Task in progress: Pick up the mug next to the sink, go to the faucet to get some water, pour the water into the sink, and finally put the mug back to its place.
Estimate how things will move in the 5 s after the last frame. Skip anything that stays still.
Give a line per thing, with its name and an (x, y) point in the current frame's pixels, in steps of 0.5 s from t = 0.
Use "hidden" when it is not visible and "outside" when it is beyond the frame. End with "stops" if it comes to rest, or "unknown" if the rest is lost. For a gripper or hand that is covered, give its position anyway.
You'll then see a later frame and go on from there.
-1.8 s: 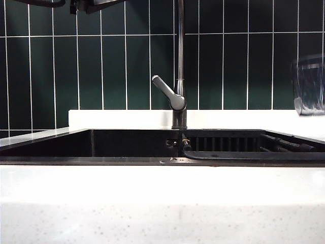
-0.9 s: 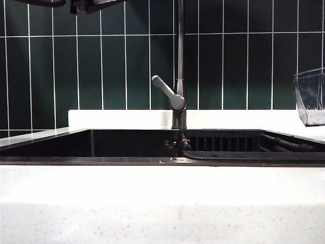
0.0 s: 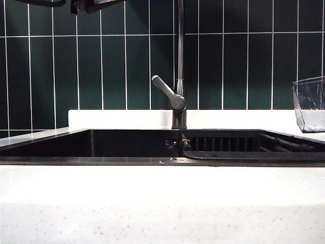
clear glass mug: (314, 104) (314, 104) (314, 106) (314, 108) (315, 109) (316, 110) stops

